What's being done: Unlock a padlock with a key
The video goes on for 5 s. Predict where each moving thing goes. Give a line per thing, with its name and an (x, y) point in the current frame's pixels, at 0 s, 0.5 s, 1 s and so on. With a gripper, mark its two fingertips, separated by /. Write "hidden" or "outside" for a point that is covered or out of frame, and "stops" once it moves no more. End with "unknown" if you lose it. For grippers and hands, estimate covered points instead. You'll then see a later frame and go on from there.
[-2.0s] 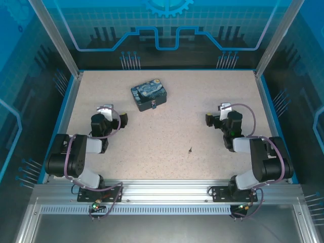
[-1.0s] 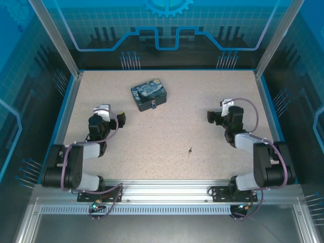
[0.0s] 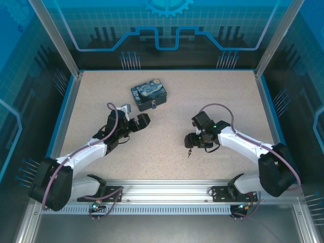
small keys on a ring: (190, 151) (190, 151) (190, 152) (189, 148) (186, 136) (183, 140) hidden hidden hidden hidden hidden
robot's left gripper: (133, 120)/(146, 115) (135, 117)/(148, 112) (135, 117)/(148, 113) (134, 116)/(147, 111) (143, 104)/(153, 104) (145, 106)/(155, 105) (144, 106)/(155, 105) (143, 107)/(154, 106) (142, 107)/(153, 106) (141, 108)/(153, 106) (145, 109)/(154, 108)
robot's right gripper: (189, 143)/(201, 143) (190, 149)/(195, 149) (191, 149)/(193, 150) (190, 147)/(190, 147) (184, 127)/(184, 127) (184, 137)/(184, 137) (188, 147)/(193, 147) (183, 147)/(189, 145) (186, 149)/(190, 147) (186, 149)/(186, 149) (182, 136)/(182, 136)

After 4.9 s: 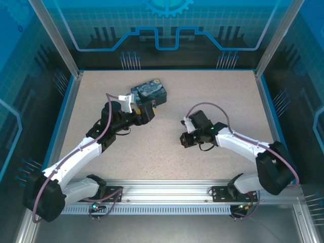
small keys on a ring: hidden hidden hidden hidden (178, 122) (178, 120) (178, 116) (178, 112) (179, 111) (180, 110) (184, 115)
robot's left gripper: (143, 108)/(153, 107) (164, 115)/(169, 115) (173, 115)/(177, 115) (176, 114)/(177, 114) (174, 114)/(174, 114) (174, 110)/(174, 110) (175, 104)/(175, 104) (175, 103)/(175, 103) (176, 102)/(176, 102) (176, 101)/(176, 101) (147, 88)/(159, 91)
robot's right gripper: (183, 140)/(183, 140) (182, 119)/(182, 119) (180, 118)/(180, 118) (181, 118)/(181, 118) (183, 115)/(189, 114) (183, 115)/(188, 110) (178, 115)/(180, 111) (177, 114)/(178, 112) (180, 110)/(181, 109) (181, 108)/(181, 108) (186, 115)/(186, 115)

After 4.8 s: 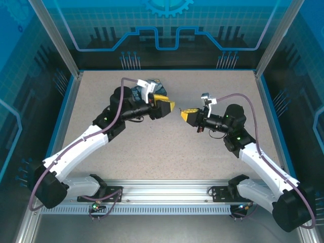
blue Starry Night tin box: (149, 95) (149, 95) (149, 95) (149, 95) (154, 102) (162, 119) (164, 123) stops
small blue padlock: hidden (154, 106) (154, 106) (154, 106) (156, 114) (159, 132) (159, 136) (159, 136) hidden hidden hidden
small keys on a ring: (181, 111) (188, 121) (192, 125) (192, 126) (192, 127) (194, 127) (194, 127) (184, 127) (178, 126) stops
robot's left gripper: (165, 95)/(172, 99) (136, 87)/(152, 89) (141, 77)/(156, 81) (145, 77)/(159, 80) (154, 84)/(164, 89) (172, 106)/(177, 114) (160, 89)/(169, 97) (140, 124)/(151, 125) (151, 132)/(161, 131) (155, 131)/(164, 130) (156, 131)/(165, 133)
robot's right gripper: (183, 111)/(183, 111) (193, 124)/(193, 124) (195, 126)/(195, 126) (195, 128)/(195, 128) (195, 128)/(195, 128) (197, 128)/(197, 128) (197, 129)/(197, 129) (190, 128)/(190, 128) (178, 125)/(179, 125) stops

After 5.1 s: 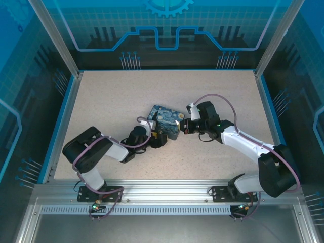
small keys on a ring: (178, 124) (173, 121) (173, 120) (172, 119) (172, 119) (174, 116) (180, 121) (179, 120) (176, 116) (173, 113) (174, 114)
robot's left gripper: (156, 131)/(165, 133) (153, 130)/(163, 132) (153, 130)/(163, 132) (153, 129)/(163, 132) (154, 129)/(160, 131) (156, 127)/(161, 128) (156, 124)/(162, 125) (155, 127)/(165, 130) (149, 124)/(162, 128) (138, 110)/(152, 110) (148, 112)/(158, 113)
robot's right gripper: (181, 124)/(181, 124) (175, 121)/(175, 121) (173, 120)/(173, 120) (174, 120)/(174, 120) (174, 120)/(174, 120) (175, 118)/(175, 118) (184, 122)/(184, 122) (179, 119)/(179, 119) (176, 113)/(176, 113) stops

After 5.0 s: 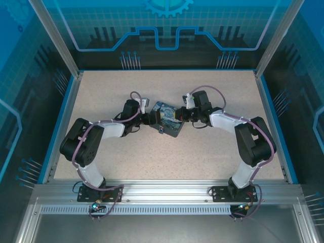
blue Starry Night tin box: (167, 119) (168, 120) (168, 122) (168, 122) (168, 122) (168, 121) (169, 120) (170, 120) (171, 120) (173, 119) (174, 119)
small blue padlock: (161, 131) (163, 133) (165, 135) (165, 135) (165, 134) hidden hidden hidden hidden hidden (173, 126)
small keys on a ring: (174, 114) (174, 115) (175, 116) (175, 116) (175, 116) (175, 116) (175, 116) (176, 116) (176, 116) (181, 117) (185, 128)
robot's left gripper: (148, 112)/(159, 113) (148, 116)/(160, 117) (151, 132)/(162, 136) (157, 135)/(169, 139) (157, 131)/(169, 134) (158, 130)/(168, 133) (160, 129)/(168, 131) (166, 129)/(173, 132) (167, 130)/(171, 131) (168, 129)/(172, 130) (171, 127)/(173, 126)
robot's right gripper: (176, 115)/(176, 115) (177, 117)/(177, 117) (177, 117)/(177, 117) (177, 117)/(177, 117) (177, 117)/(177, 117) (177, 116)/(177, 116) (178, 116)/(178, 116) (178, 116)/(178, 116) (178, 116)/(178, 116) (181, 115)/(182, 115) (192, 132)/(192, 132)

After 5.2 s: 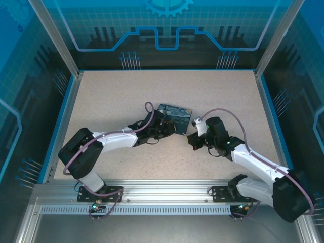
blue Starry Night tin box: (174, 119) (173, 119) (172, 119) (171, 119) (171, 119) (170, 119) (169, 119) (167, 120) (163, 119) stops
small blue padlock: (173, 126) (174, 125) (174, 125) (174, 125) (174, 125) (173, 125) (172, 124) (170, 127) (169, 132) (167, 134) (167, 135)
small keys on a ring: (186, 135) (182, 137) (180, 134) (179, 131) (179, 131) (178, 130) (176, 128) (174, 131) (172, 136) (170, 137) (170, 137)
robot's left gripper: (170, 127)/(172, 126) (171, 125)/(173, 124) (171, 124)/(173, 124) (171, 124)/(173, 123) (171, 124)/(172, 123) (171, 124)/(172, 123) (170, 122)/(171, 121) (168, 125)/(170, 123) (163, 129)/(169, 126) (155, 133)/(162, 128) (160, 133)/(165, 127)
robot's right gripper: (188, 136)/(189, 136) (184, 136)/(184, 136) (182, 134)/(182, 134) (182, 132)/(182, 132) (182, 131)/(182, 131) (181, 130)/(181, 130) (177, 127)/(178, 127) (176, 130)/(176, 130) (174, 135)/(174, 135) (173, 137)/(173, 137) (171, 138)/(171, 138)

